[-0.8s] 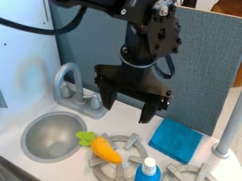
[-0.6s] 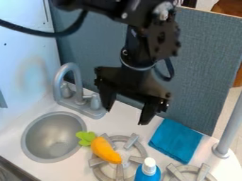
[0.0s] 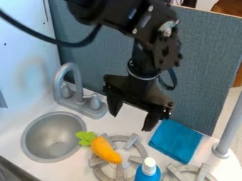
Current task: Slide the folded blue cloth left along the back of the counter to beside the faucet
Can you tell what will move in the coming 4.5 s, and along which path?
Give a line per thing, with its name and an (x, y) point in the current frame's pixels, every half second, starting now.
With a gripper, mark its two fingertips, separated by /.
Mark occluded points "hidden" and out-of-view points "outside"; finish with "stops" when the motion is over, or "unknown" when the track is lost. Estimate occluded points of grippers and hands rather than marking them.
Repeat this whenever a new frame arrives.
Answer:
folded blue cloth: (176, 141) (176, 141) (176, 141) (176, 141) (173, 140) (161, 137) (132, 125) (125, 119) stops
black robot gripper: (115, 117)/(143, 131) (142, 116)/(167, 129) (161, 122)/(183, 134) (166, 136)/(186, 148) (161, 139)/(180, 151) (148, 138)/(168, 148) (120, 127)/(140, 133) (115, 122)/(134, 127) (144, 130)/(164, 136) (155, 140)/(174, 149)

